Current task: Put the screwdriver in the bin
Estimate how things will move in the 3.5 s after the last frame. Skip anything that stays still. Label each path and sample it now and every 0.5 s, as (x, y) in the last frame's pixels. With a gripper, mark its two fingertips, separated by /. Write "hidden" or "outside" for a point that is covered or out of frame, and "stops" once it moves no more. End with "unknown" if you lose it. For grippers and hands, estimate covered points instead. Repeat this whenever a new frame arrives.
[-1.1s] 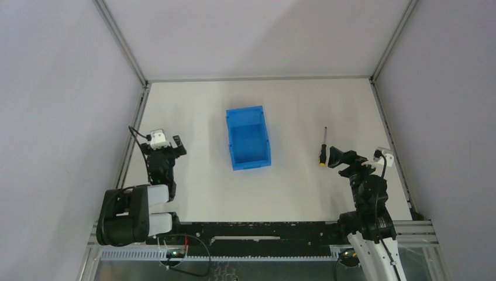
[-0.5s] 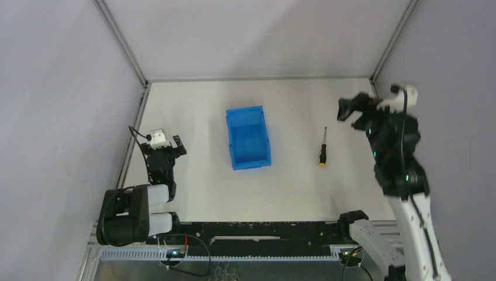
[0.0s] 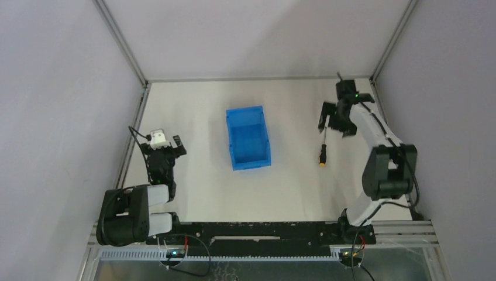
black and yellow screwdriver: (324, 147) (326, 146) (305, 134) (266, 123) (248, 129) (249, 142) stops
right gripper: (320, 131)/(343, 137) (323, 147)/(333, 149) (303, 140)/(310, 140) (266, 130)/(272, 128) (250, 136)/(256, 133) (251, 150)/(257, 146) (245, 143)/(256, 139) (271, 137)/(287, 136)

